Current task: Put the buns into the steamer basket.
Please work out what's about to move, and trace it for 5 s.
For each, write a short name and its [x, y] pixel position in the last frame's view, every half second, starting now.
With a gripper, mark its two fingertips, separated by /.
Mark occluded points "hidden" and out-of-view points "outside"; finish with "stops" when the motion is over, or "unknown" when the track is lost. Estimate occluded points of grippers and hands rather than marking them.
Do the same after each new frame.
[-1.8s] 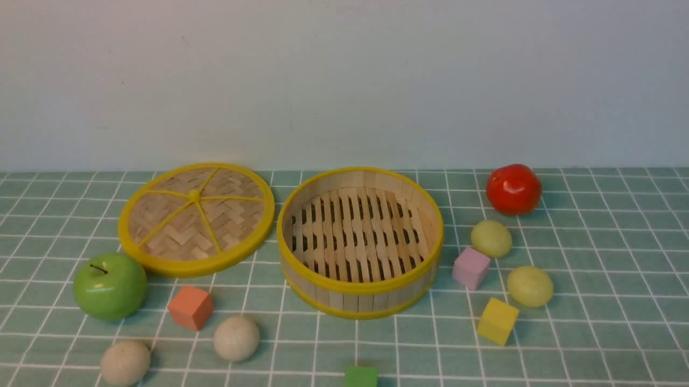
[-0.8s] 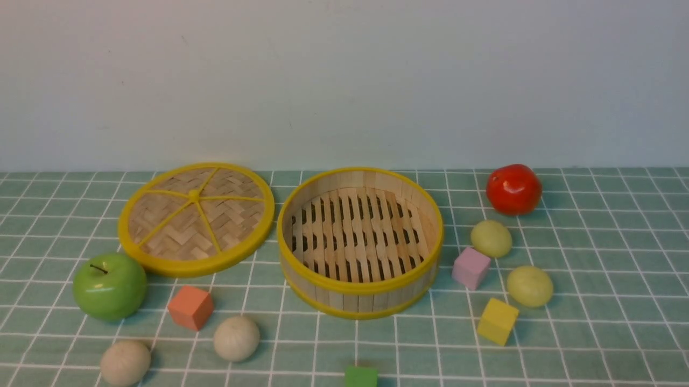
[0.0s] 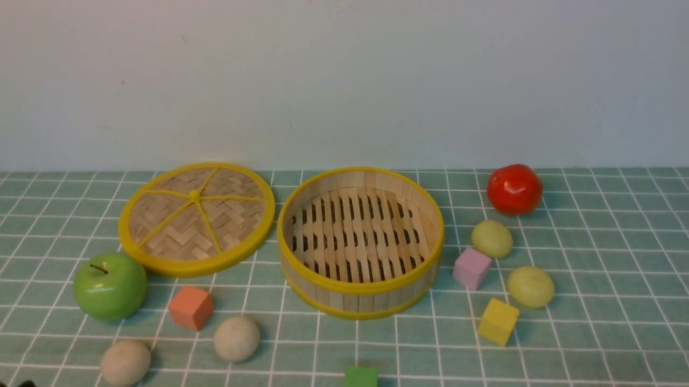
white bun: [126, 362] [126, 362] [126, 362] [126, 362] [126, 362] [126, 363] [127, 363] [128, 364] [184, 273] [272, 188] [316, 219]
robot's left gripper: outside outside outside [35, 313]/[66, 304] [77, 352]/[105, 345] [102, 341]/[128, 336] [107, 350]/[132, 346] [115, 359]/[132, 357] [117, 318]/[117, 317] [269, 169]/[270, 169] [329, 241]/[331, 241]

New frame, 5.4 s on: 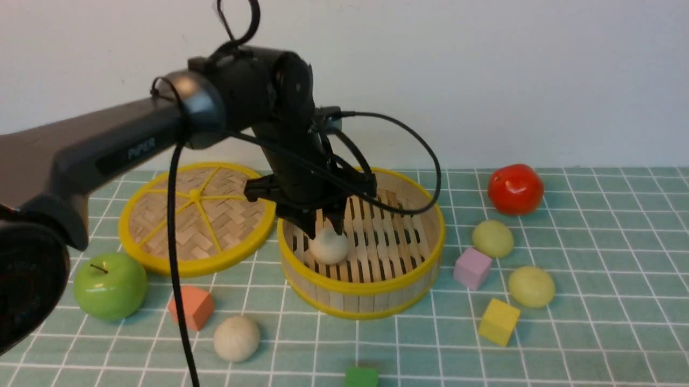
white bun: [237, 338] [237, 338] [237, 338] [237, 338] [236, 339] [236, 340] [288, 233] [330, 164] [336, 191] [338, 205] [338, 205]
robot's left gripper: [316, 229]/[342, 228] [202, 130]/[250, 132] [179, 312]/[226, 310] [218, 309]/[256, 316] [229, 323]/[249, 326] [232, 325]/[243, 327] [255, 255]/[255, 255] [341, 157]/[341, 157] [341, 191]/[346, 191] [258, 83]/[302, 84] [80, 183]/[80, 183]

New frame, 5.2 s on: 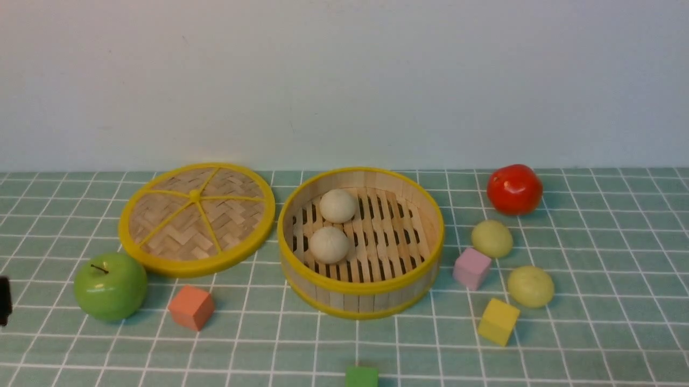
robot's left gripper: [1, 293]/[1, 293] outside outside outside outside outside outside stops

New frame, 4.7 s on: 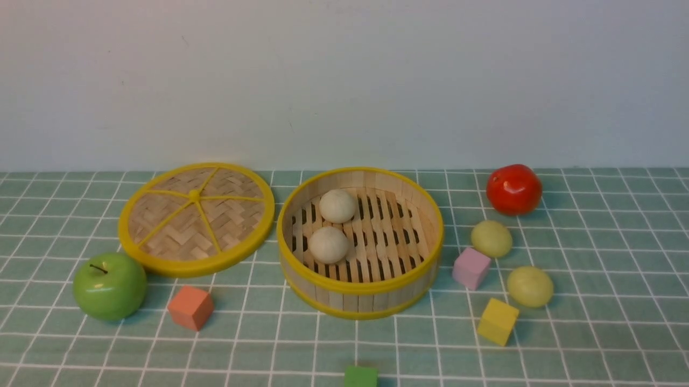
yellow-green bun: [530, 286] [530, 286] [530, 286] [530, 286] [530, 286] [530, 286] [529, 289] [530, 290] [487, 278] [402, 256] [379, 254]
robot's right gripper: outside outside [678, 324]/outside [548, 276]/[569, 278] [535, 272]/[556, 274] [525, 261]/[545, 262] [520, 276]/[539, 277] [526, 287]/[529, 287] [507, 217]/[509, 217] [396, 223]/[398, 223] [377, 248]/[389, 248]

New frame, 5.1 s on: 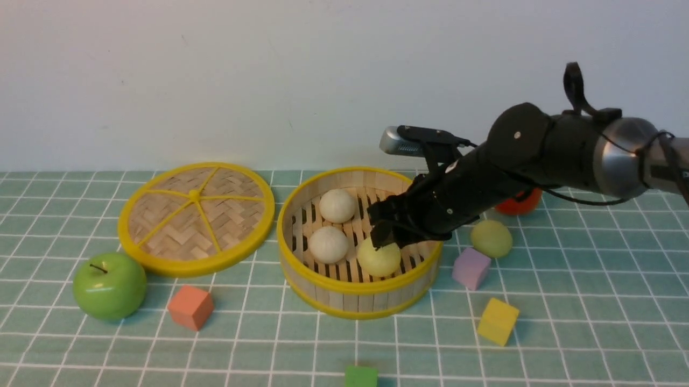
yellow-green bun: [492, 239] [492, 239] [492, 239] [492, 239] [493, 239] [441, 200] [395, 196] [386, 212] stops
robot's right gripper: [374, 241]/[396, 240] [471, 201]/[502, 204] [476, 229]/[502, 228] [485, 220]/[504, 219] [488, 231]/[500, 231] [470, 169]/[471, 169] [387, 196]/[389, 196] [374, 201]/[407, 197] [519, 122]/[545, 116] [658, 233]/[658, 233] outside

